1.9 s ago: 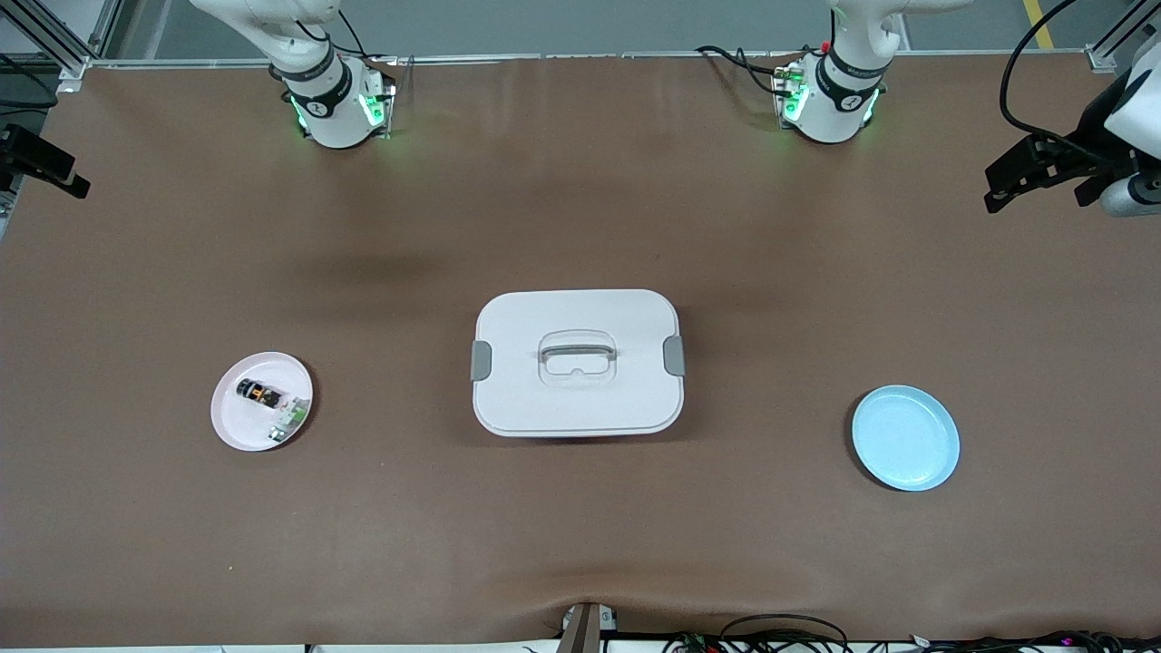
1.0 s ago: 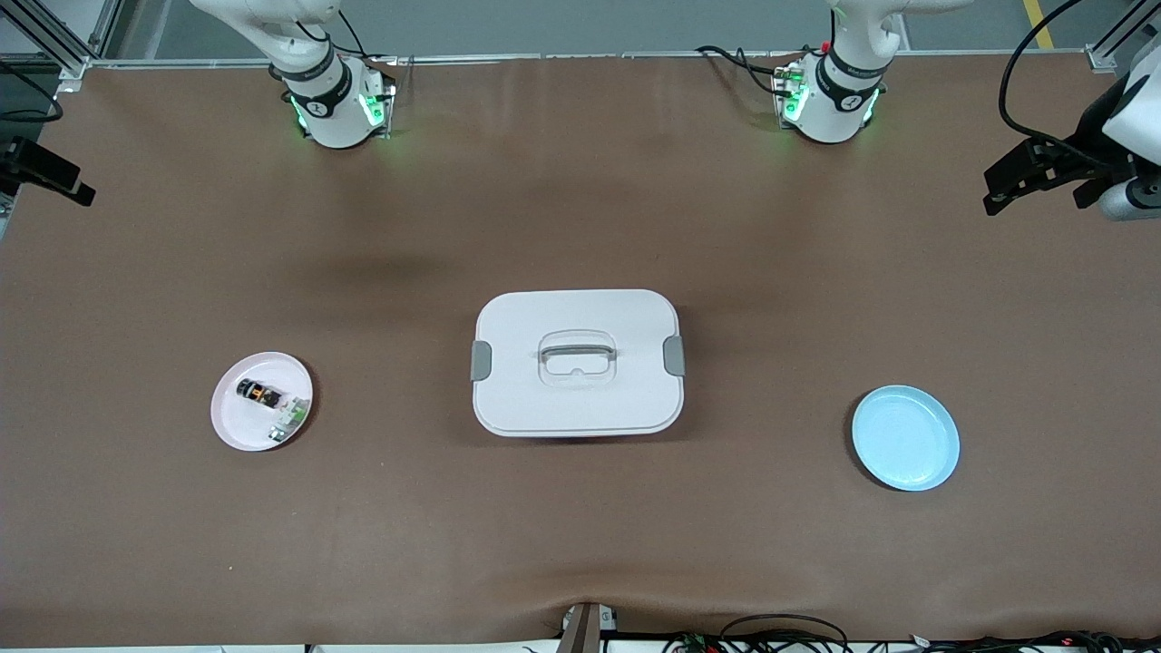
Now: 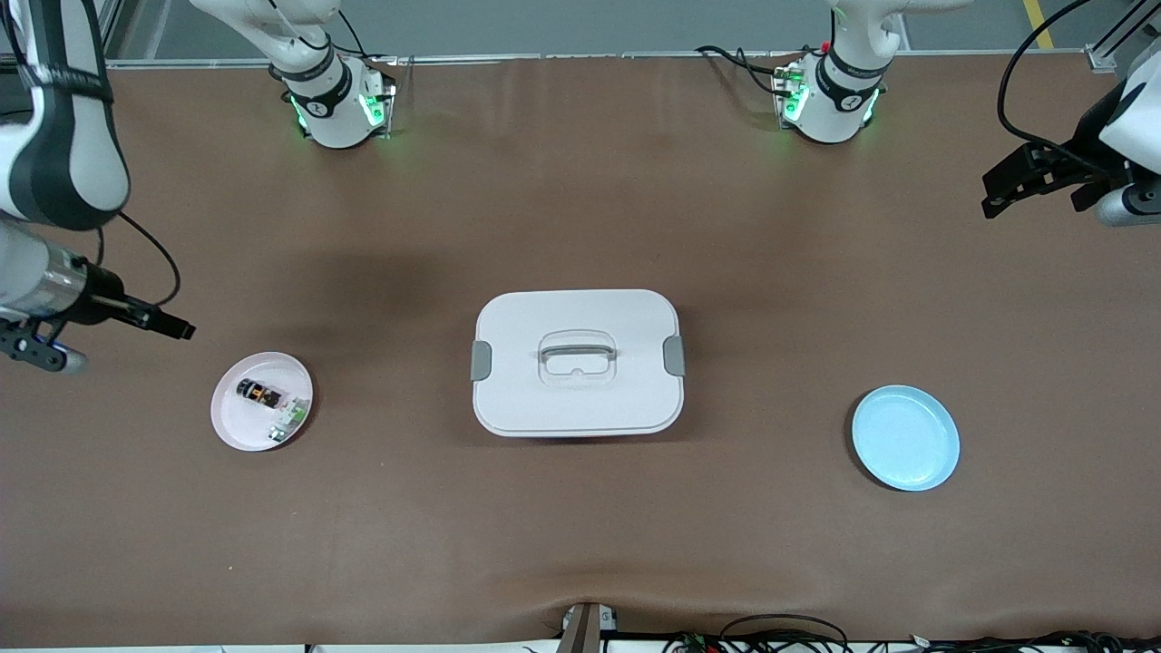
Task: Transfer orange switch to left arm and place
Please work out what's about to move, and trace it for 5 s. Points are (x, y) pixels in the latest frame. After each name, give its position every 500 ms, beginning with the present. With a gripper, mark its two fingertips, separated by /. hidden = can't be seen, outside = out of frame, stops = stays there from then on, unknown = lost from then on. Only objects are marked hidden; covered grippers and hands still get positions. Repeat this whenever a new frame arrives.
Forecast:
robot's right gripper: (141, 313)/(190, 333) (186, 346)/(228, 369) (202, 363)/(241, 386) (228, 379)/(261, 404) (234, 380)/(267, 404) (238, 376)/(274, 399) (238, 374)/(275, 395) (237, 377)/(274, 397) (239, 379)/(274, 398) (244, 382)/(272, 397) (241, 379)/(272, 389)

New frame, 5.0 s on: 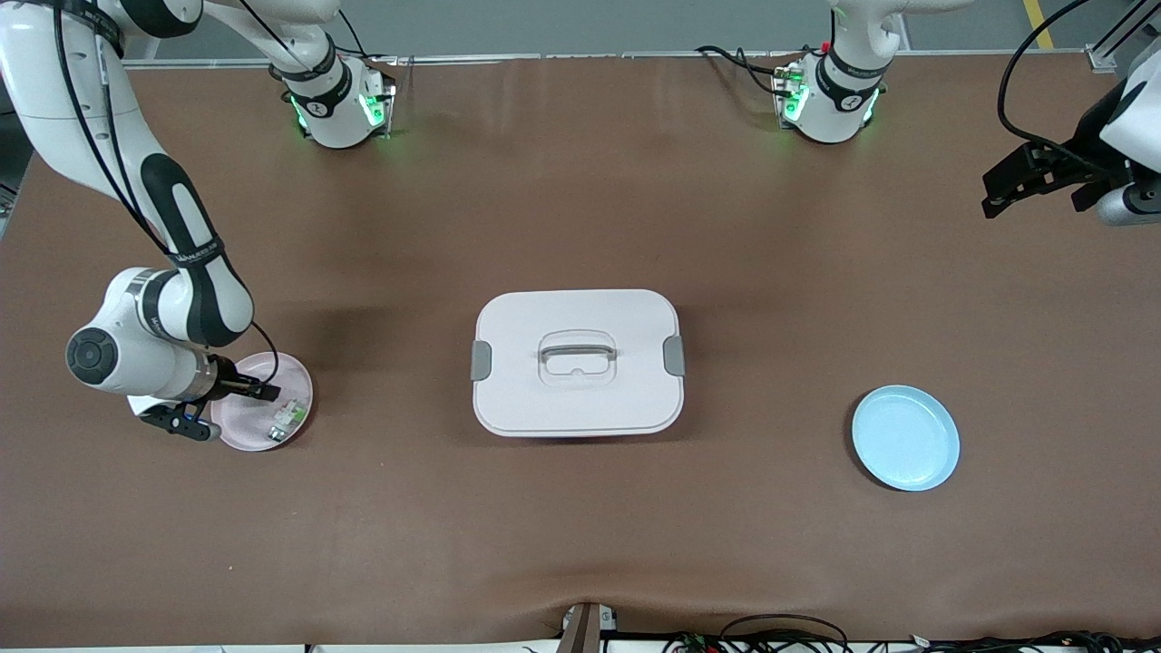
orange and black switch: (258, 388) (236, 370) (228, 346) (269, 342) (345, 344) (406, 334) (484, 311) (562, 295) (597, 304) (611, 304) (625, 292)
robot's left gripper: (989, 211)/(1071, 205) (987, 211)/(1069, 205) (986, 212)/(1068, 206) (986, 212)/(1068, 206) (985, 215)/(1066, 209) (981, 220)/(1063, 214) (959, 236)/(1039, 229) (902, 221)/(977, 222) (816, 206)/(882, 219) (740, 261)/(798, 277) (688, 300)/(741, 314)
robot's right gripper: (241, 380)/(272, 390) (213, 368)/(248, 370) (197, 352)/(235, 344) (252, 358)/(285, 333) (338, 369)/(364, 331) (401, 367)/(423, 323) (473, 348)/(491, 300) (575, 322)/(586, 274) (595, 344)/(610, 296) (604, 339)/(620, 292) (623, 325)/(637, 277)

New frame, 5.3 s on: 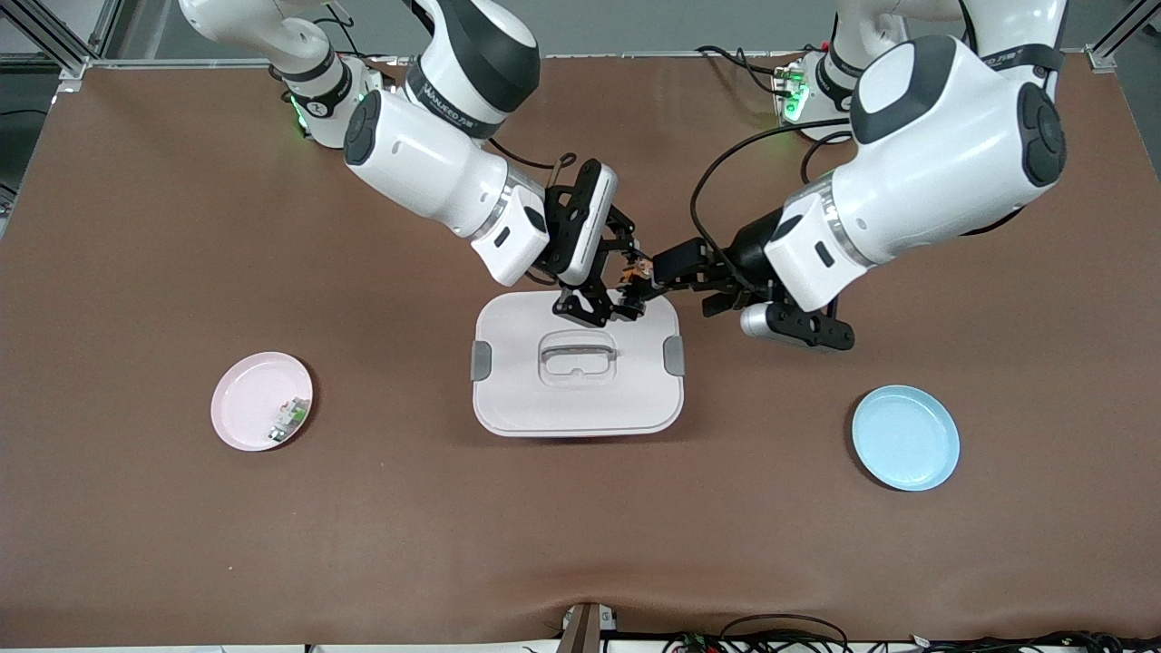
orange and black switch: (635, 283) (633, 285) (633, 285) (635, 286) (635, 287) (648, 299) (722, 335) (804, 372) (848, 401) (881, 420) (898, 430)
robot's left gripper: (647, 292)/(702, 308) (622, 280)/(674, 295) (619, 277)/(662, 289) (622, 271)/(646, 279) (622, 271)/(646, 279) (628, 277)/(652, 283) (706, 317)/(730, 318) (785, 352)/(808, 347) (835, 386)/(860, 384) (872, 411)/(896, 419) (895, 425)/(915, 439)
robot's right gripper: (633, 316)/(648, 268) (634, 316)/(649, 267) (635, 316)/(650, 267) (636, 315)/(650, 266) (636, 315)/(650, 266) (621, 330)/(642, 264) (598, 341)/(619, 279) (500, 362)/(527, 308) (381, 362)/(413, 314) (293, 363)/(332, 324) (239, 345)/(287, 326)

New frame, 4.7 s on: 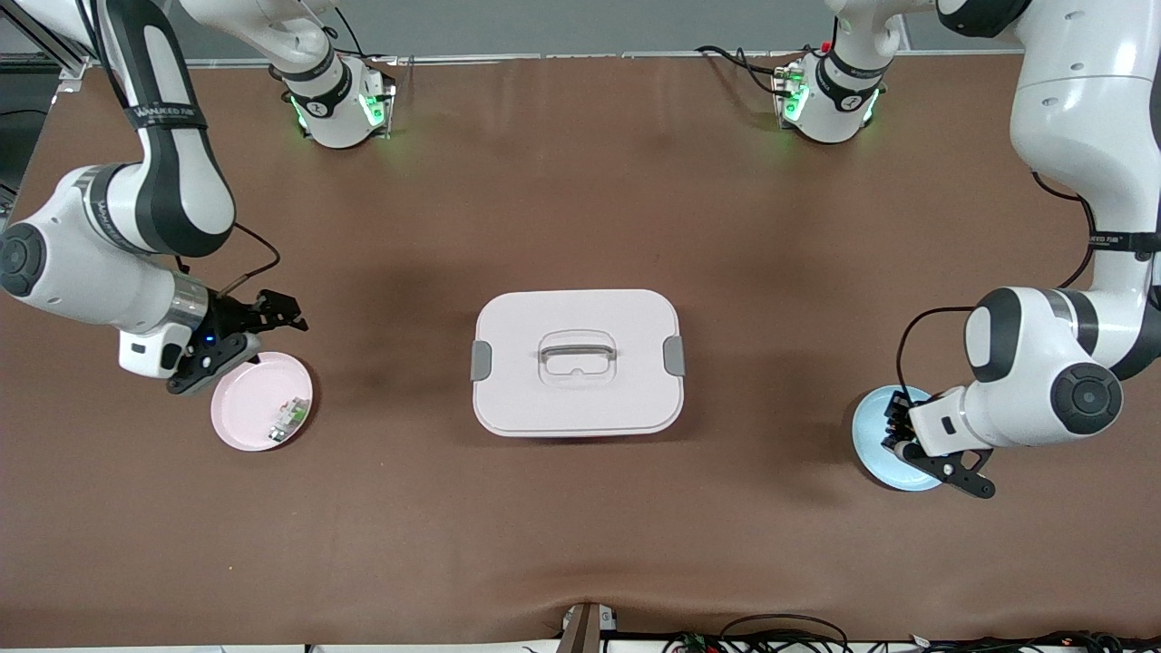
robot's left gripper: (892, 419)/(915, 430) (896, 428)/(915, 444) (912, 432)/(927, 451) (916, 437)/(930, 457) (913, 436)/(926, 456) (906, 432)/(918, 454) (905, 423)/(932, 470) (929, 411)/(971, 455) (936, 402)/(996, 429) (968, 369)/(1037, 380) (1009, 308)/(1087, 305)
robot's right gripper: (260, 357)/(304, 326) (219, 336)/(271, 323) (145, 314)/(205, 303) (91, 280)/(157, 281) (45, 253)/(116, 255) (42, 241)/(112, 244) (45, 219)/(114, 221) (44, 223)/(114, 224) (38, 227)/(107, 230) stops

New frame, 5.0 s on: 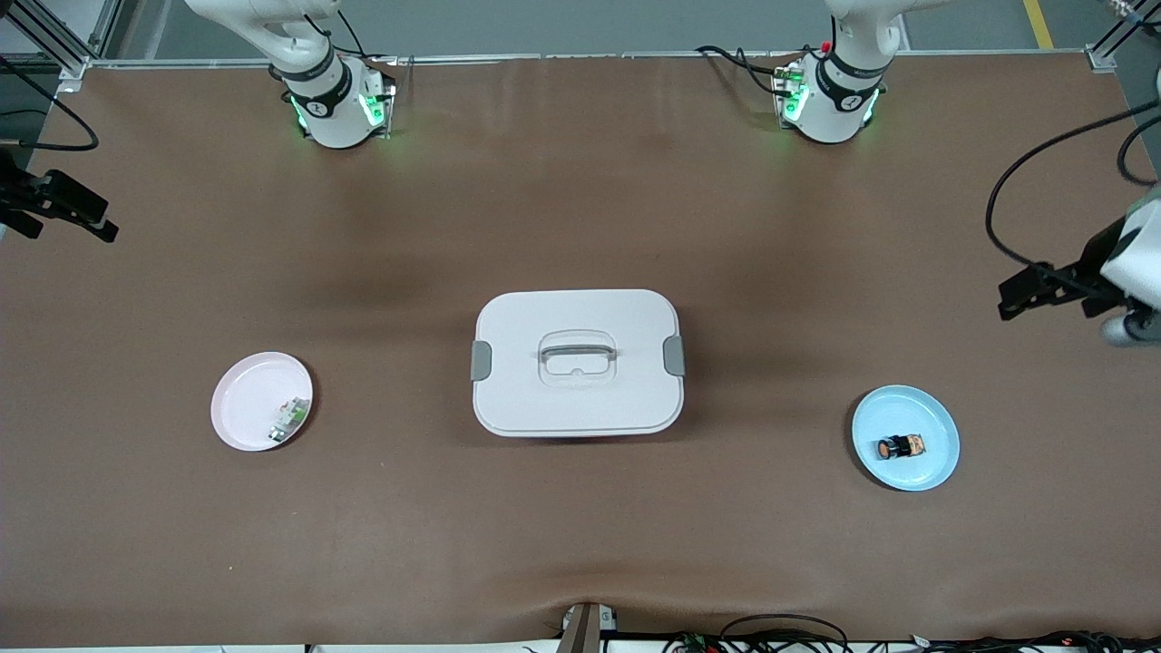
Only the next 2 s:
robot's left gripper: (1006, 314)/(1082, 311) (1025, 269)/(1108, 264) (1006, 235)/(1086, 231) (993, 206)/(1074, 204) (988, 198)/(1068, 197)
robot's right gripper: (43, 233)/(113, 236) (23, 209)/(97, 212) (16, 202)/(90, 205) stops

